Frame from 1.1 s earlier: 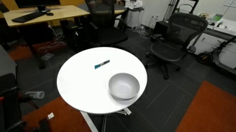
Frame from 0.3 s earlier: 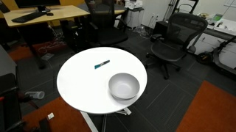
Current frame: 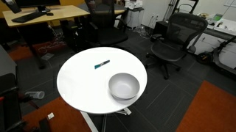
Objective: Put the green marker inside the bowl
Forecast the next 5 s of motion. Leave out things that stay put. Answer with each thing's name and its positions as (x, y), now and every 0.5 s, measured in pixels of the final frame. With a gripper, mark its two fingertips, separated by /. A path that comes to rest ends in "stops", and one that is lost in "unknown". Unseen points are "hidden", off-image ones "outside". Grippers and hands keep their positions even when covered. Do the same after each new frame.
green marker: (102, 64) (102, 64) (102, 64) (102, 64) (102, 64) (102, 64) (102, 64) (102, 64) (102, 64) (101, 62) (105, 55)
gripper: (19, 11)/(17, 12) (47, 13)/(42, 11) (71, 24)/(64, 21) (85, 37)/(78, 33) (93, 48)/(85, 43) (99, 56)/(92, 50) (102, 60)/(96, 54) (104, 64)/(98, 57) (104, 64)/(100, 60) (104, 62)/(103, 61) (105, 59)/(104, 58)

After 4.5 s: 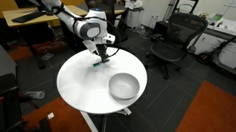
green marker: (101, 63) (104, 55) (108, 47) (111, 47) (113, 58) (116, 67) (120, 75) (123, 79) (124, 83) (123, 89) (122, 90)
gripper: (104, 62)/(103, 61) (105, 60)/(104, 59) (110, 47)/(109, 46) (115, 46)/(115, 45) (116, 59)/(117, 57) (120, 72)/(121, 69) (122, 79)/(123, 77) (127, 80)/(128, 78) (127, 83)/(128, 81) (126, 85)/(131, 76) (125, 75)/(130, 63)

